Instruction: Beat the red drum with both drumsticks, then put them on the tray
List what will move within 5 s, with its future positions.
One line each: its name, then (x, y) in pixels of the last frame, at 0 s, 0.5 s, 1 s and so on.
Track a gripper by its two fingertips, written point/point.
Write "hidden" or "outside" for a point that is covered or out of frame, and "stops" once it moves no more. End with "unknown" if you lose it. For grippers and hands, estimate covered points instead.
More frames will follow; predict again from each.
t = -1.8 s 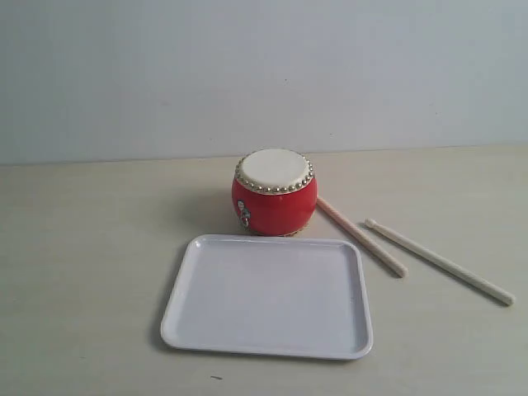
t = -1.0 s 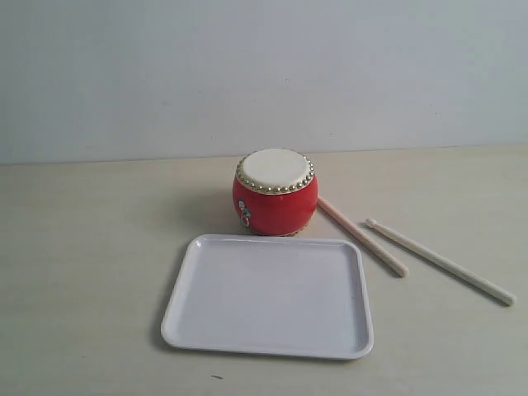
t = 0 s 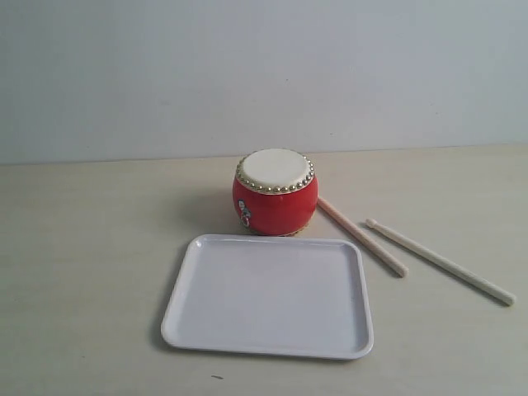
robot's right gripper: outside outside outside (521, 47)/(522, 47) (477, 240)/(477, 240) (472, 241)/(472, 240) (472, 251)/(477, 246) (460, 260)/(472, 243) (448, 272)/(464, 252) (445, 278)/(460, 259) (443, 276)/(459, 257)

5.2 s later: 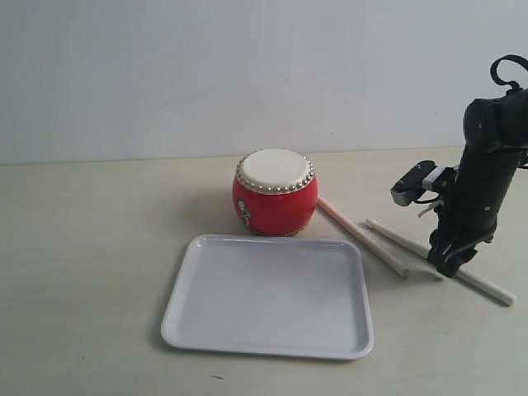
wooden drumstick: (441, 262) (453, 246) (465, 230) (518, 171) (520, 149) (517, 184) (516, 181) (440, 262) (371, 270) (269, 248) (191, 244)
robot's left gripper: outside outside outside outside outside outside outside outside (132, 269)/(132, 269) (133, 231)/(133, 231) (133, 252)/(140, 234)
robot's right gripper: (443, 276)/(459, 257) (445, 283)/(459, 265) (458, 261)/(466, 255) outside outside (523, 270)/outside (521, 262)/outside (437, 296)/(449, 293) (378, 314)/(386, 311) (253, 283)/(260, 283) (179, 279)/(185, 277)

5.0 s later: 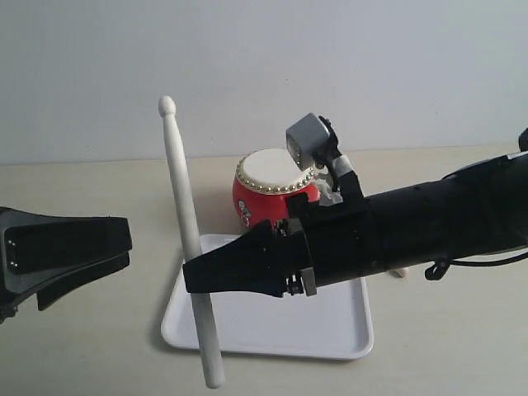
wooden drumstick: (191, 244) (171, 257) (165, 259) (160, 260) (160, 268) (165, 275) (167, 277) (167, 278) stops
robot's left gripper: (133, 252)/(140, 234) (146, 250)/(154, 247) (147, 251)/(156, 246) (162, 264)/(176, 256) (175, 264)/(189, 259) (174, 263)/(188, 257) (177, 272)/(192, 263) (181, 266)/(198, 254) (180, 266)/(202, 253) (180, 267)/(201, 251) (184, 280)/(205, 266)
robot's right gripper: (179, 279)/(185, 277) (157, 297)/(164, 294) (150, 302)/(157, 299) (146, 306)/(153, 303) (149, 318)/(156, 315) (156, 319)/(163, 317) (155, 319)/(163, 317) (156, 320)/(164, 318) stops

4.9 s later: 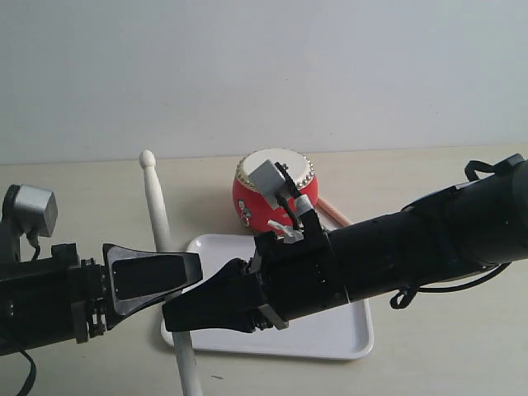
wooden drumstick: (171, 280) (171, 280) (172, 275) (172, 270) (162, 267) (112, 259) (116, 268) (117, 274) (118, 277) stops
robot's left gripper: (184, 280)/(205, 266) (191, 274)/(196, 270) (190, 269)/(195, 265) (191, 256)/(195, 251) (179, 250)/(182, 244) (131, 246)/(133, 238) (133, 253)/(136, 245) (135, 260)/(138, 251) stops
robot's right gripper: (160, 319)/(168, 317) (161, 320)/(169, 318) (159, 317)/(170, 316) (148, 316)/(176, 316) (140, 295)/(173, 298) (235, 222)/(274, 232) (372, 197)/(406, 178) (369, 222)/(396, 205) (344, 231)/(370, 212) (345, 240)/(368, 222) (343, 242)/(362, 230)

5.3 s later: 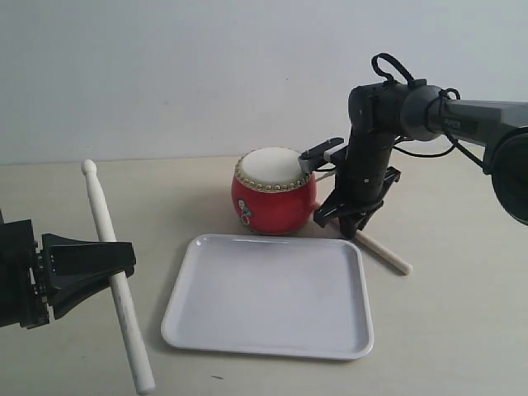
wooden drumstick: (118, 278) (117, 259) (115, 223) (78, 143) (17, 56) (51, 126) (110, 202) (147, 218) (134, 219) (124, 224) (126, 235)
wooden drumstick: (351, 229) (389, 230) (443, 232) (471, 230) (453, 229) (419, 209) (378, 196) (345, 210) (349, 208) (350, 197) (342, 191)
robot's left gripper: (136, 262)/(138, 253) (136, 262)/(138, 253) (136, 269)/(140, 260) (119, 131)/(127, 126) outside (24, 191)/(38, 197) (143, 216)/(155, 217) (160, 219)/(171, 219) (150, 218)/(160, 221) (135, 222)/(145, 225) (137, 234)/(147, 237)
robot's right gripper: (351, 240)/(359, 235) (362, 211)/(370, 206) (418, 199)/(429, 196) (445, 236)/(458, 232) (430, 224)/(443, 219) (406, 195)/(418, 191) (331, 189)/(343, 186) (323, 208)/(335, 205) (334, 199)/(345, 195) (337, 211)/(348, 207) (327, 191)/(338, 188)

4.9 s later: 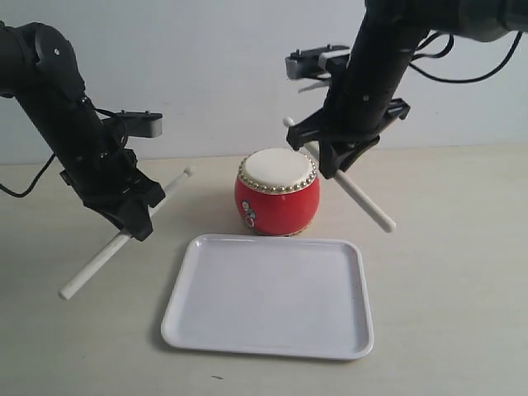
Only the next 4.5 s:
wooden drumstick: (126, 234) (142, 214) (170, 177) (171, 181) (172, 185) (163, 191) (158, 192) (186, 192) (190, 225) (131, 184)
wooden drumstick: (340, 176) (362, 215) (391, 205) (395, 200) (399, 196) (382, 198) (356, 185) (375, 138) (384, 144) (344, 146)
red drum: (277, 193) (277, 193) (277, 193) (277, 193) (277, 193) (274, 191) (269, 186) stops
robot's left gripper: (137, 233)/(147, 236) (138, 235)/(148, 238) (177, 181)/(184, 186) (185, 190)/(192, 194) (195, 233)/(201, 238) (149, 177)/(157, 181) (171, 199)/(178, 203) (189, 217)/(196, 222) (197, 218)/(204, 223) (131, 158)/(141, 159)
robot's right gripper: (326, 174)/(337, 171) (337, 180)/(348, 176) (375, 204)/(386, 199) (390, 202)/(401, 197) (390, 205)/(400, 200) (358, 178)/(369, 174) (355, 152)/(366, 147) (369, 153)/(380, 147) (377, 152)/(388, 146) (336, 151)/(347, 149)

